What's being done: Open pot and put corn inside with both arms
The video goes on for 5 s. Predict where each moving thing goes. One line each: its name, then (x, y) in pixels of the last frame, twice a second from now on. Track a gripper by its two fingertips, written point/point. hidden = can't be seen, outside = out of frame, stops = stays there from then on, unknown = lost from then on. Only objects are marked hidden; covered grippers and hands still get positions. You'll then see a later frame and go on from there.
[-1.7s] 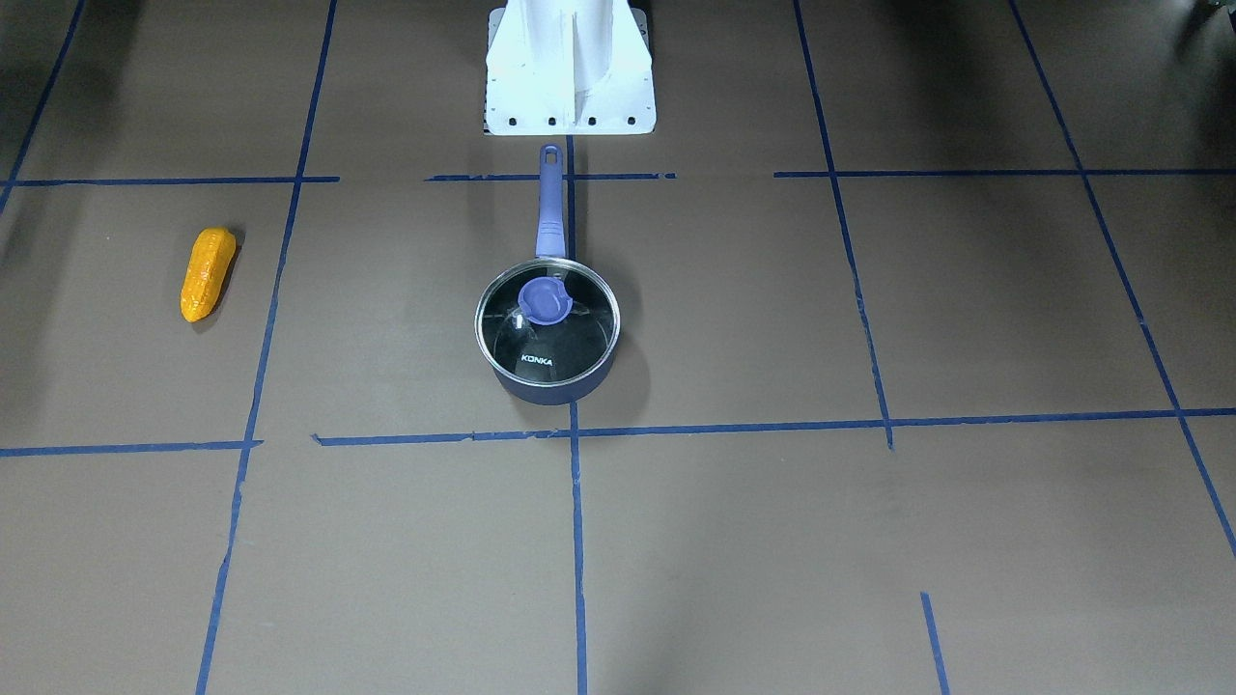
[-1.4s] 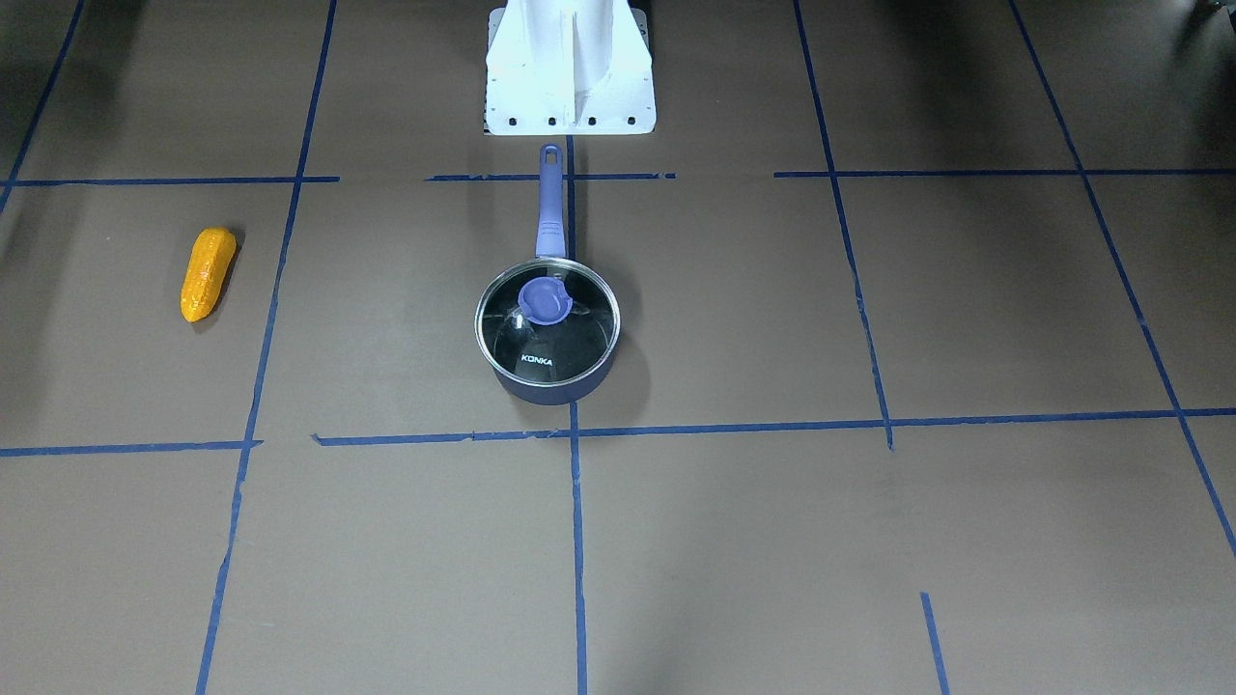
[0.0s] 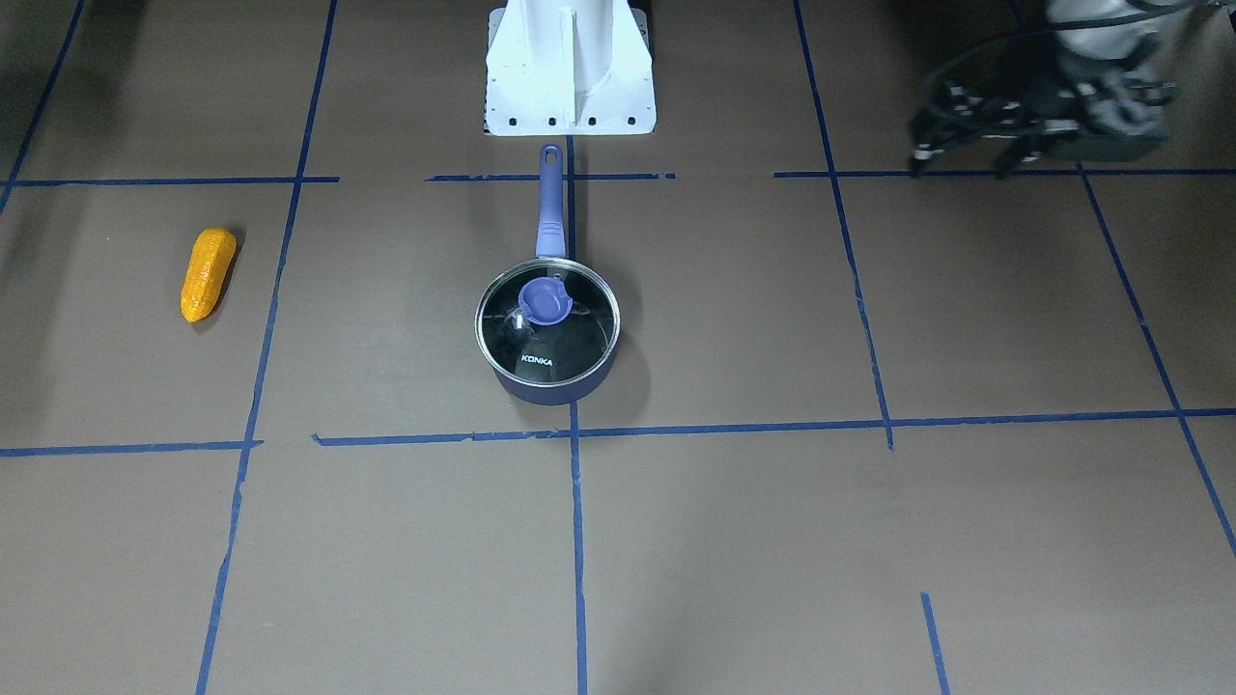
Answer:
glass lid with blue knob: (547, 319) (547, 319) (547, 319) (547, 319) (547, 319) (547, 319) (547, 319) (547, 319) (555, 317) (596, 313) (672, 307)
robot's left gripper: (994, 175)/(916, 173) (796, 198)/(714, 202) (672, 236)/(589, 244) (613, 262)/(533, 271) (585, 286)/(508, 297) (582, 296)/(507, 307) (582, 301)/(508, 311) (579, 304)/(512, 314) (567, 300)/(516, 307) (628, 291)/(576, 297) (726, 285)/(676, 289)

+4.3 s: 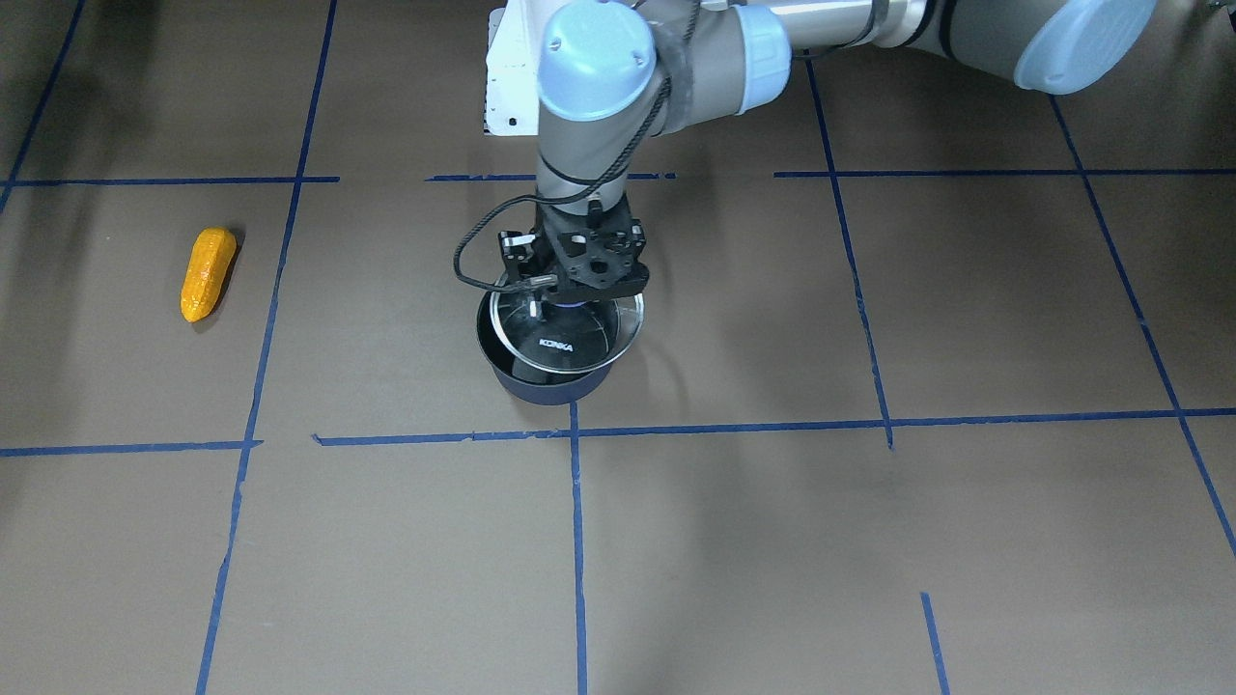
glass lid with blue knob: (566, 315) (642, 309) (717, 304) (744, 312) (757, 322) (767, 330) stops
robot's left gripper: (590, 291)/(538, 297) (693, 290)/(642, 294) (754, 283)/(706, 288) (775, 302)/(730, 308) (788, 315)/(745, 320) (803, 315)/(750, 318) (824, 303)/(759, 309) (835, 278)/(767, 285) (841, 270)/(772, 277) (844, 255)/(773, 262) (855, 254)/(784, 260)
robot's right gripper: outside outside (9, 269)/outside (110, 286)/(38, 289) (144, 290)/(71, 291) (149, 289)/(77, 291) (163, 288)/(91, 288) (213, 281)/(144, 280) (241, 275)/(176, 274) (241, 274)/(189, 273) (235, 272)/(208, 272)

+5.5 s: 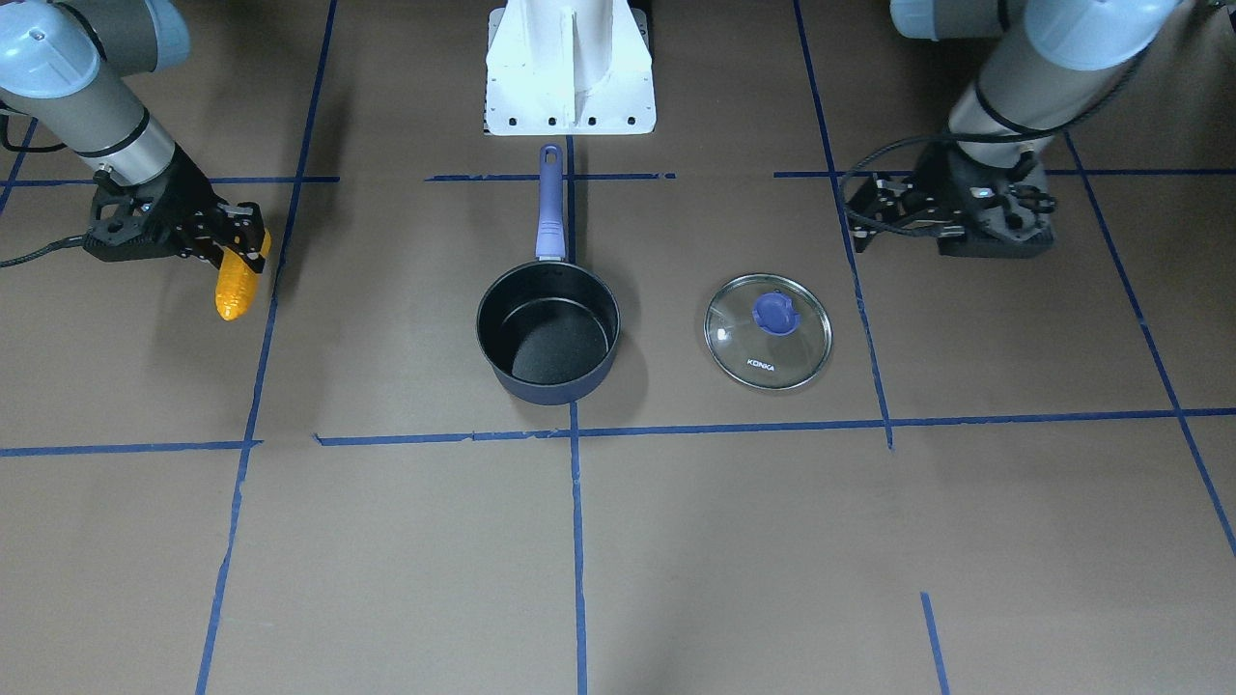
yellow corn cob: (241, 274) (331, 286) (420, 298) (509, 310) (540, 322) (568, 334) (552, 336) stops
robot's left gripper: (937, 250)/(859, 247) (1043, 257)/(964, 249) (1125, 272)/(1048, 260) (1208, 266)/(1131, 252) outside/(1183, 245) outside/(1214, 235) outside outside stops
robot's right gripper: (260, 270)/(233, 272) (361, 284)/(332, 286) (488, 302)/(457, 301) (531, 305)/(501, 304) (555, 304)/(524, 303) (576, 301)/(507, 300) (472, 316)/(395, 319) (234, 345)/(148, 360) (1, 360)/outside outside outside

